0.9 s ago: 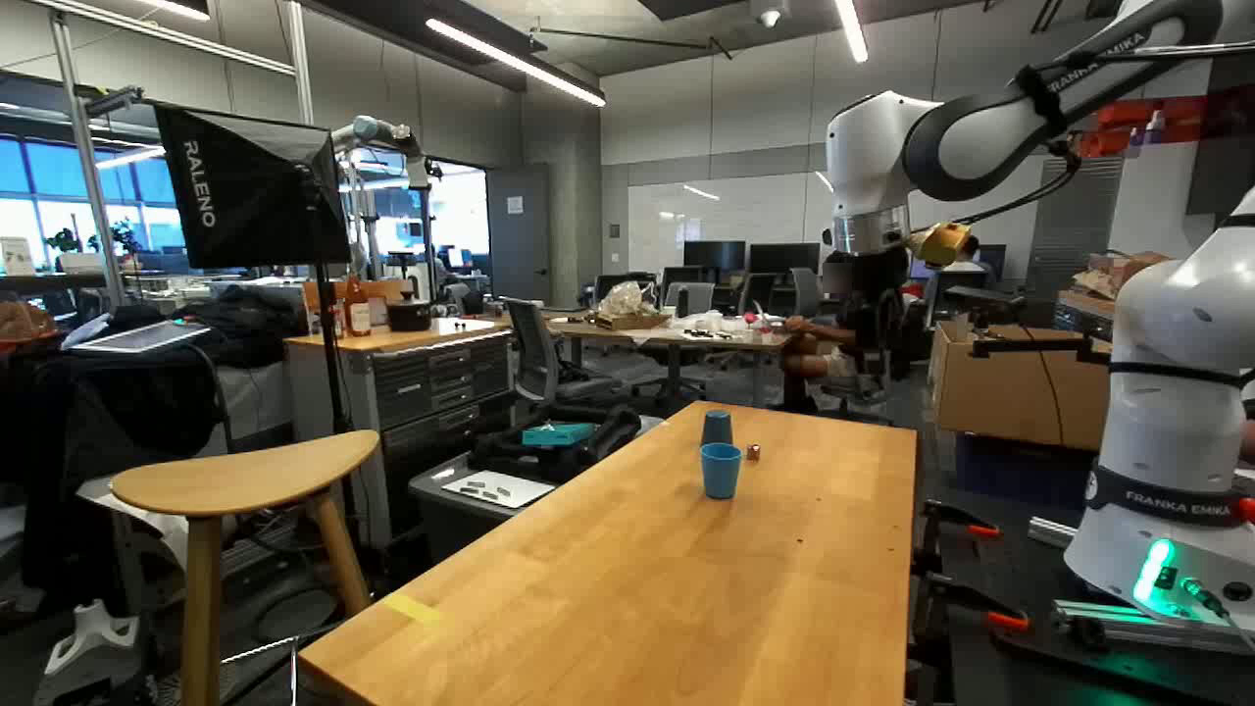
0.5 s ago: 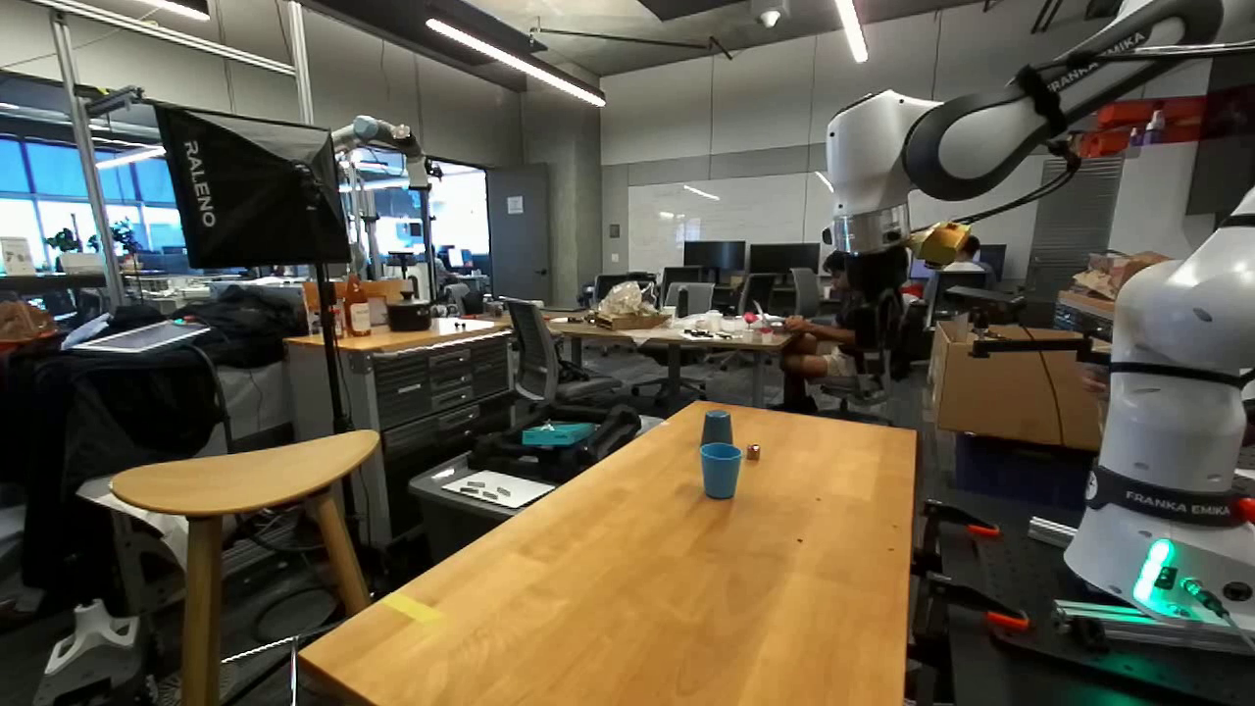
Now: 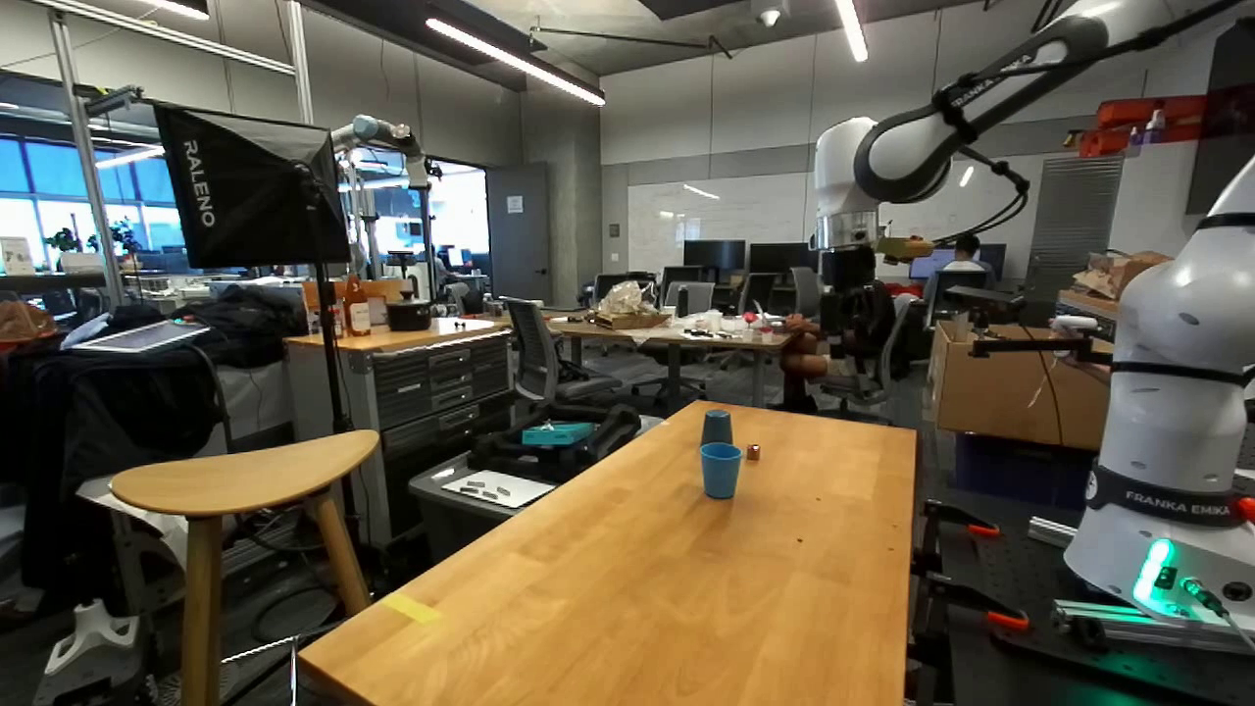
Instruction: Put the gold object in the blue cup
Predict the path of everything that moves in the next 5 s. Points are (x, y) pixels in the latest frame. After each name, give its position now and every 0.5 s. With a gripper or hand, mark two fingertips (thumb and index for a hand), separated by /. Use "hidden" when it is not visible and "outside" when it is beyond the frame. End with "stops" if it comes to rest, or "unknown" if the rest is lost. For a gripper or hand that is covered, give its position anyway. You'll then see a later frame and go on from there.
small gold object: (753, 453) (753, 453) (753, 453) (753, 453) (753, 453) (753, 453) (753, 453) (753, 453) (752, 453) (749, 447) (732, 412)
human hand: (1079, 367)/(1073, 377) (1058, 365)/(1049, 373) (1038, 371)/(1025, 378) (1017, 378)/(1002, 384) (1033, 382)/(1016, 389) (1068, 387)/(1053, 394) (1063, 406)/(1046, 412) (1066, 407)/(1050, 414) (1071, 406)/(1056, 414) (1084, 375)/(1073, 382) outside
gripper: (861, 349)/(839, 359) (850, 354)/(825, 360) (810, 379)/(784, 387) (777, 398)/(747, 407) (775, 420)/(740, 429) (774, 422)/(739, 430) (776, 430)/(741, 438) (768, 450)/(738, 455) (753, 454)/(741, 455) (759, 456)/(746, 457) (738, 416)/(725, 416)

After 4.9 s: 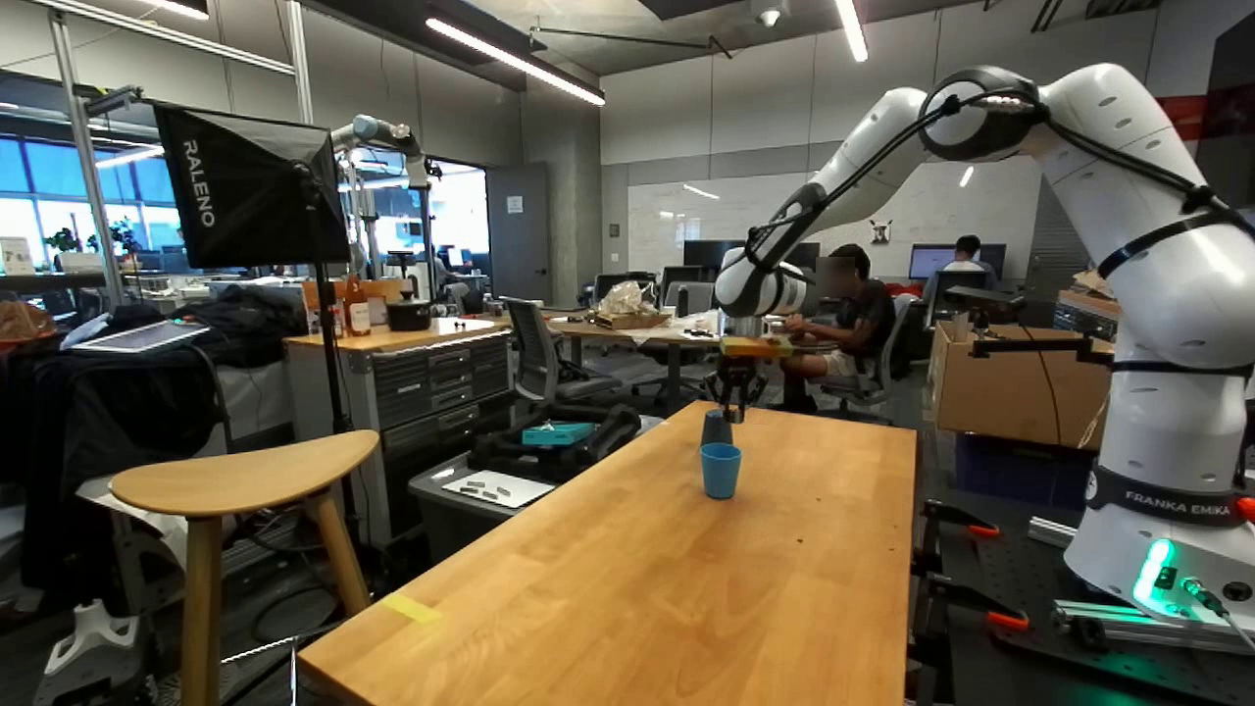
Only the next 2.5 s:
gripper: (741, 422)/(728, 422) (727, 405)/(714, 404) (737, 424)/(724, 423) (734, 433)/(720, 432) (737, 440)/(712, 438) (748, 442)/(707, 439)

